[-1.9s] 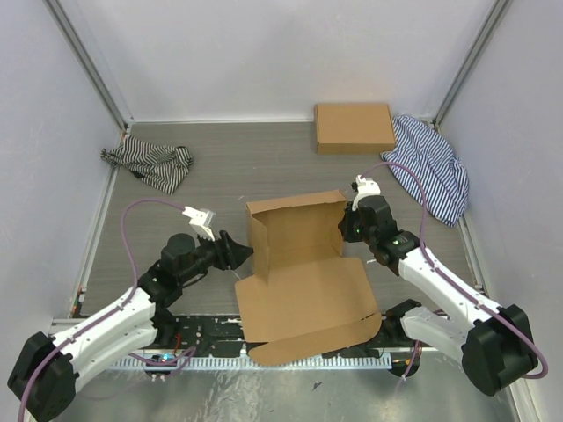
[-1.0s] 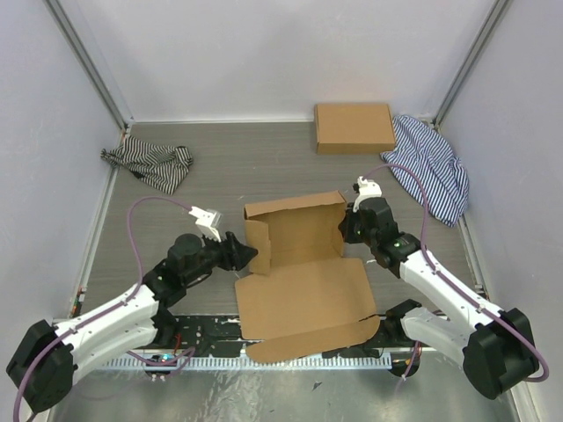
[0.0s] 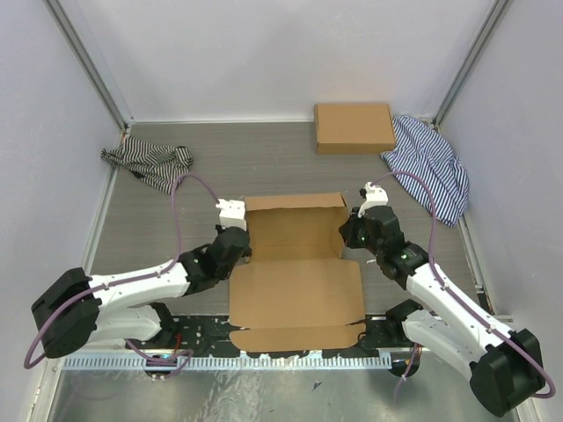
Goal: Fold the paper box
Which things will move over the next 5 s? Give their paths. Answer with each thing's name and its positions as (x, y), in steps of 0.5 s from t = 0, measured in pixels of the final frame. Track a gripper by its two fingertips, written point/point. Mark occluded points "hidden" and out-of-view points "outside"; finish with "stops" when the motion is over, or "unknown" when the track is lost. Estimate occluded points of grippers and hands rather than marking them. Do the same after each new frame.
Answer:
brown cardboard box with hinged lid: (296, 276) (293, 277) (291, 277) (292, 279) (293, 280) (291, 280) (288, 285) (287, 287) stops
robot's left gripper: (245, 231)/(245, 231) (245, 227)/(245, 227) (245, 229)/(245, 229) (246, 231)/(246, 231) (245, 233)/(245, 233) (242, 234)/(242, 234) (227, 236)/(249, 241) (222, 236)/(243, 241) (194, 232)/(217, 234) (201, 258)/(224, 261) (214, 252)/(236, 257)
robot's right gripper: (341, 229)/(342, 229) (340, 232)/(342, 232) (333, 231)/(341, 230) (339, 227)/(340, 227) (335, 225)/(350, 227) (337, 219)/(353, 219) (337, 221)/(354, 219) (330, 215)/(344, 212) (309, 221)/(323, 210) (297, 229)/(310, 216) (296, 219)/(309, 208)

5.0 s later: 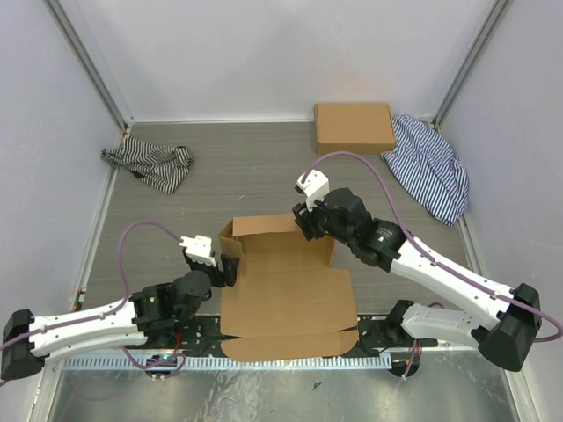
brown cardboard box with hinged lid: (285, 289) (285, 288) (286, 289) (284, 290) (279, 291) (278, 282) (280, 274) stops
robot's left gripper: (214, 252)/(237, 257) (222, 253)/(244, 259) (223, 252)/(244, 259) (235, 254)/(246, 258) (225, 244)/(244, 246) (222, 239)/(243, 241) (224, 240)/(246, 245) (185, 228)/(206, 225) (202, 202)/(224, 202) (209, 223)/(230, 226) (224, 218)/(243, 226)
robot's right gripper: (297, 219)/(309, 208) (295, 168)/(306, 163) (267, 202)/(274, 199) (259, 221)/(264, 218) (257, 225)/(262, 221) (265, 213)/(270, 211) (283, 192)/(288, 190) (284, 199)/(289, 197) (283, 204)/(288, 202) (282, 209)/(286, 208) (284, 218)/(288, 217)

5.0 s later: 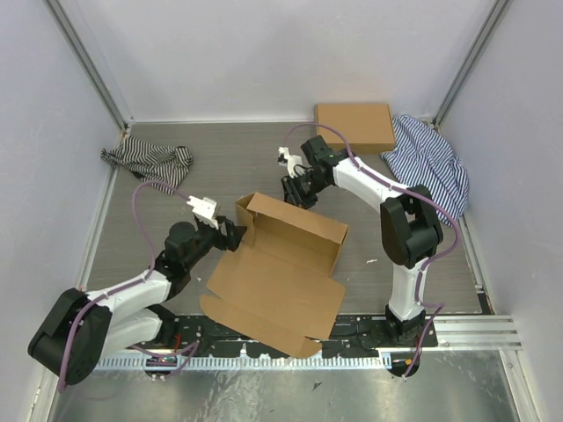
robot's left gripper: (225, 217)/(245, 225) (237, 219)/(254, 227) (245, 217)/(262, 226) (251, 214)/(261, 218) (251, 213)/(251, 213) (248, 215)/(248, 215) (239, 217)/(248, 220) (229, 226)/(242, 230) (213, 232)/(229, 234) (185, 222)/(210, 225) (169, 234)/(196, 238)
robot's right gripper: (284, 218)/(287, 217) (282, 220)/(285, 219) (281, 223)/(284, 221) (277, 226)/(280, 224) (277, 225)/(279, 224) (278, 224)/(280, 223) (277, 227)/(278, 226) (283, 220)/(286, 219) (301, 175)/(311, 171) (283, 221)/(294, 209) (281, 232)/(293, 218)

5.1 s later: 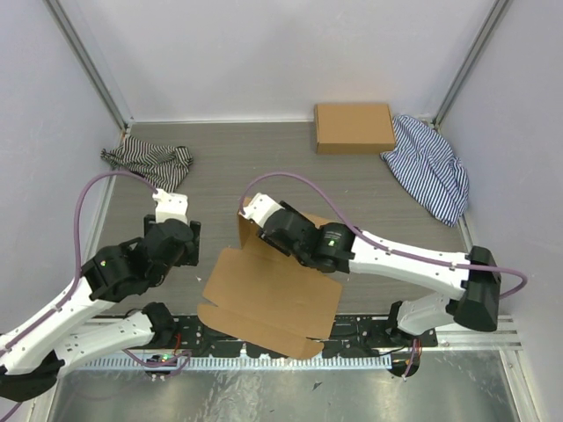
brown cardboard box with hinged lid: (275, 278) (276, 275) (274, 249) (262, 217) (262, 218) (262, 214) (260, 201) (270, 229) (298, 225) stops
robot's left gripper: (169, 238)/(195, 242) (169, 240)/(195, 243) (175, 237)/(201, 241) (172, 237)/(198, 240) (172, 240)/(198, 243) (174, 240)/(199, 243) (173, 240)/(199, 243) (187, 243)/(212, 242) (193, 225)/(218, 216) (218, 186)/(241, 178) (227, 181)/(246, 172)
robot's right gripper: (282, 233)/(293, 219) (292, 214)/(295, 211) (333, 194)/(335, 193) (311, 238)/(321, 239) (297, 190)/(313, 186) (308, 201)/(322, 197) (311, 215)/(312, 215) (323, 257)/(324, 257) (324, 253)/(345, 256) (335, 191)/(363, 207) (352, 207)/(375, 224)

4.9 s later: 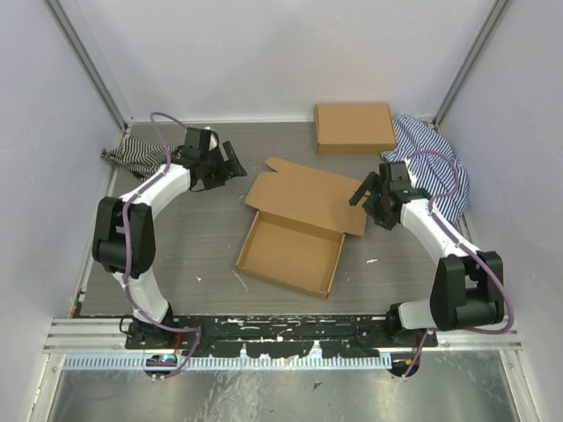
brown cardboard box with hinged lid: (300, 225) (298, 226) (294, 226) (290, 231) (288, 237) (285, 240) (279, 241) (276, 231) (277, 220) (280, 214) (279, 214)
robot's left gripper: (225, 183)/(245, 173) (236, 185)/(253, 175) (244, 186)/(255, 179) (250, 186)/(257, 182) (255, 194)/(260, 194) (246, 195)/(246, 195) (239, 198)/(239, 198) (231, 188)/(231, 188) stops
robot's right gripper: (353, 204)/(375, 221) (346, 211)/(365, 225) (350, 213)/(354, 216) (339, 202)/(340, 202) (337, 207)/(337, 207) (332, 209)/(333, 209) (335, 188)/(348, 189) (338, 183)/(357, 183) (326, 166)/(354, 161) (334, 187)/(360, 184) (332, 176)/(356, 173)

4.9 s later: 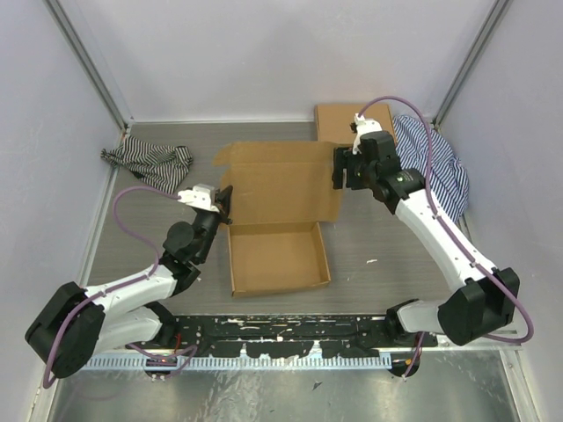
brown cardboard box with hinged lid: (279, 214) (279, 212) (281, 203) (282, 198) (282, 204) (282, 210) (281, 212) (281, 213) (280, 212) (278, 209) (276, 207)
robot's left gripper: (229, 184)/(229, 184) (229, 184)/(229, 184) (213, 177)/(229, 179) (199, 173)/(224, 177) (208, 175)/(232, 182) (207, 169)/(227, 174) (220, 156)/(235, 161) (228, 153)/(241, 159) (238, 152)/(243, 155) (237, 160)/(237, 160) (230, 170)/(230, 170)
robot's right gripper: (334, 178)/(359, 175) (328, 176)/(334, 174) (337, 180)/(338, 180) (337, 177)/(338, 176) (333, 189)/(334, 188) (333, 196)/(334, 195) (332, 199)/(332, 198) (331, 201)/(331, 200) (330, 201)/(330, 200) (327, 192)/(328, 191) (331, 180)/(332, 180)

